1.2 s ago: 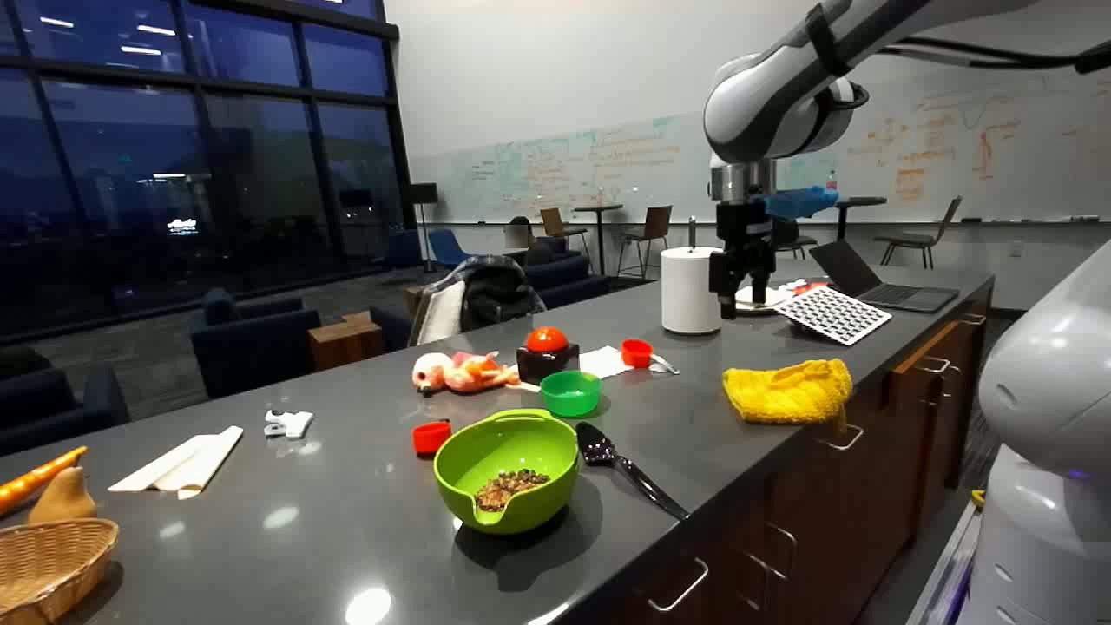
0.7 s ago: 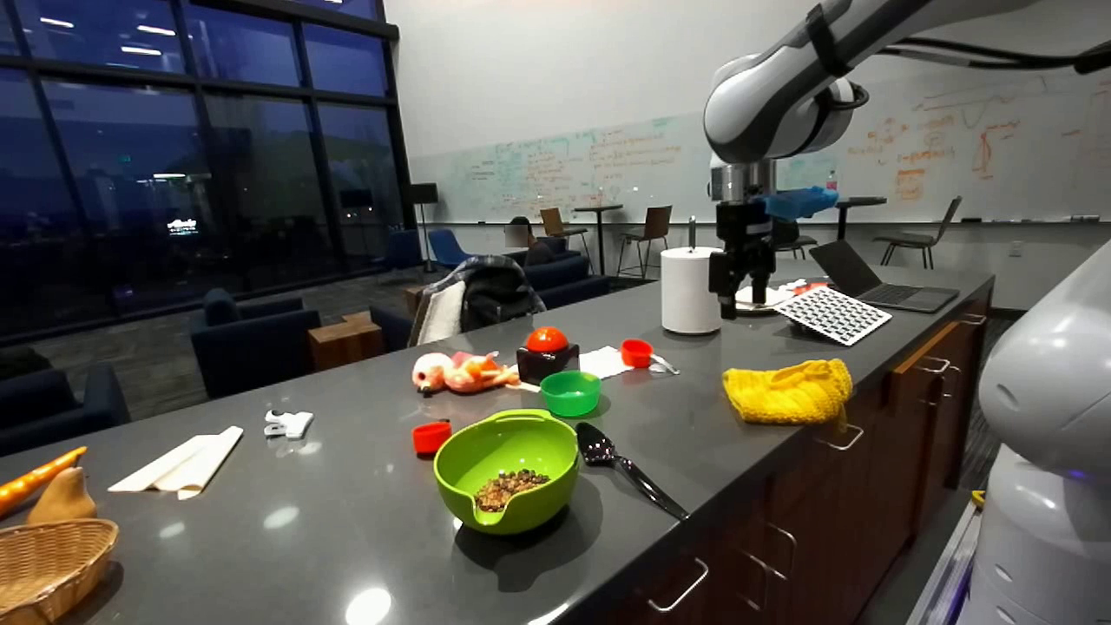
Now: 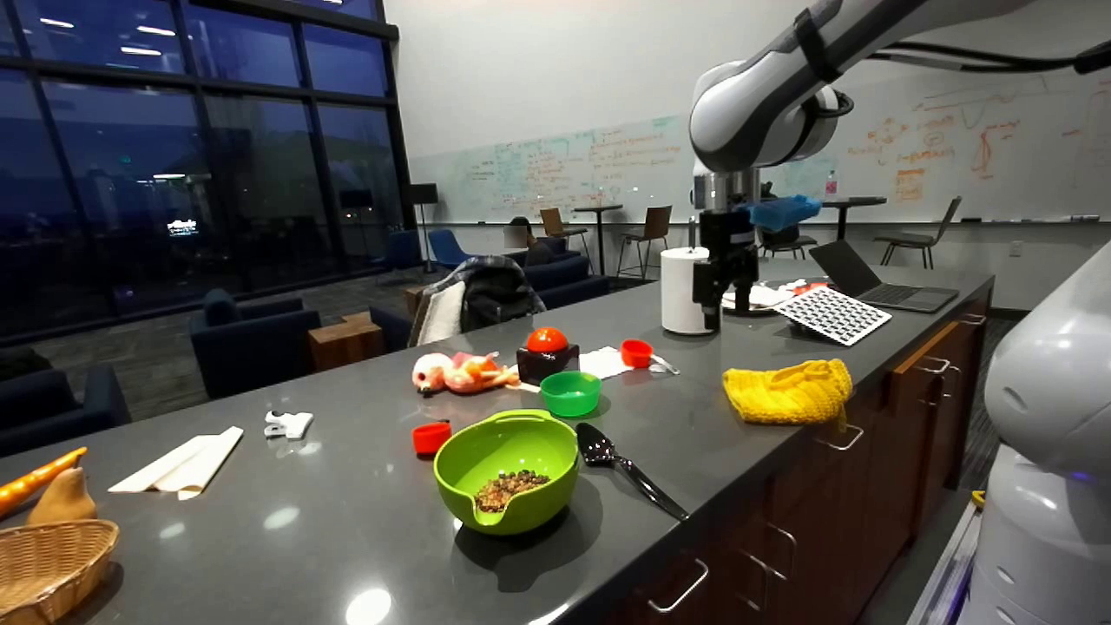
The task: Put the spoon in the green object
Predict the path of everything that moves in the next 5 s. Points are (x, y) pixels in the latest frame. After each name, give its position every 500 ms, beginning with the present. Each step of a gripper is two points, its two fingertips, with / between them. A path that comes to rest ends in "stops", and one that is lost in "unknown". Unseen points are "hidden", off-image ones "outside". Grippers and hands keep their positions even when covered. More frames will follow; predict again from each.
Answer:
black serving spoon: (627, 467) (627, 467) (627, 467) (627, 467) (627, 467) (627, 467) (627, 467) (627, 467) (623, 457) (619, 445) (614, 432)
gripper: (740, 313)/(713, 329) (689, 354)/(654, 372) (681, 364)/(644, 384) (681, 375)/(644, 395) (668, 421)/(628, 441) (655, 458)/(612, 478) (650, 471)/(606, 491) (650, 470)/(622, 485) (630, 477)/(620, 483) (622, 475)/(613, 482) (623, 438)/(614, 446)

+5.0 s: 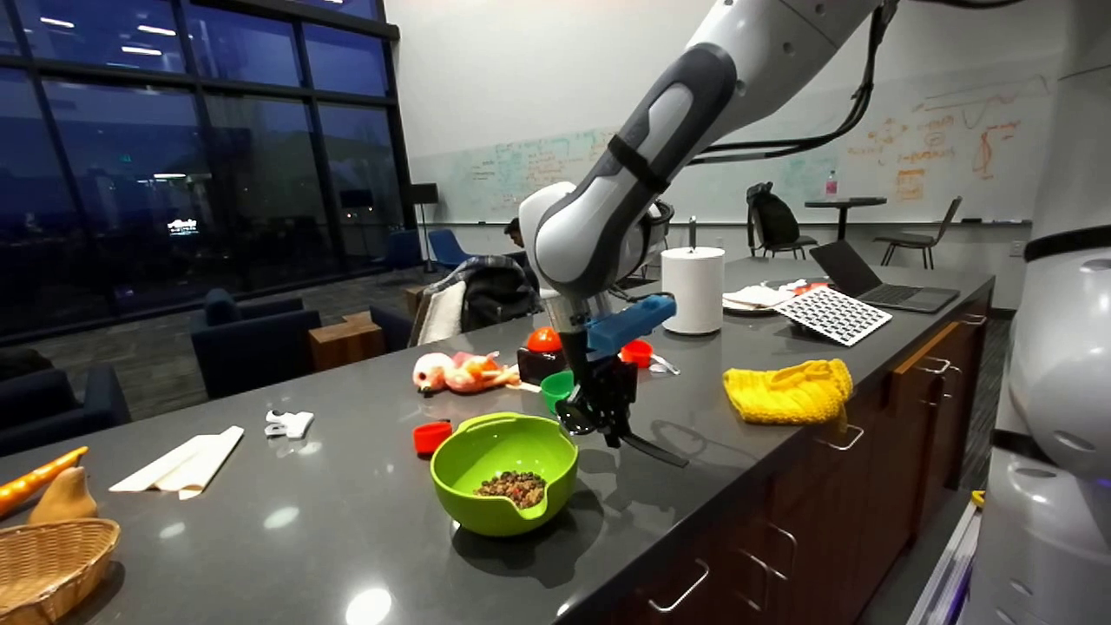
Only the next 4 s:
black serving spoon: (614, 432) (613, 390) (595, 402) (573, 428) (552, 452) (540, 467) stops
gripper: (623, 438)/(614, 446) (624, 396)/(617, 405) (614, 382)/(608, 391) (599, 424)/(596, 431) (573, 454)/(570, 460) (551, 466)/(544, 477) (528, 443)/(508, 465) (531, 392)/(499, 417) (576, 363)/(539, 386)

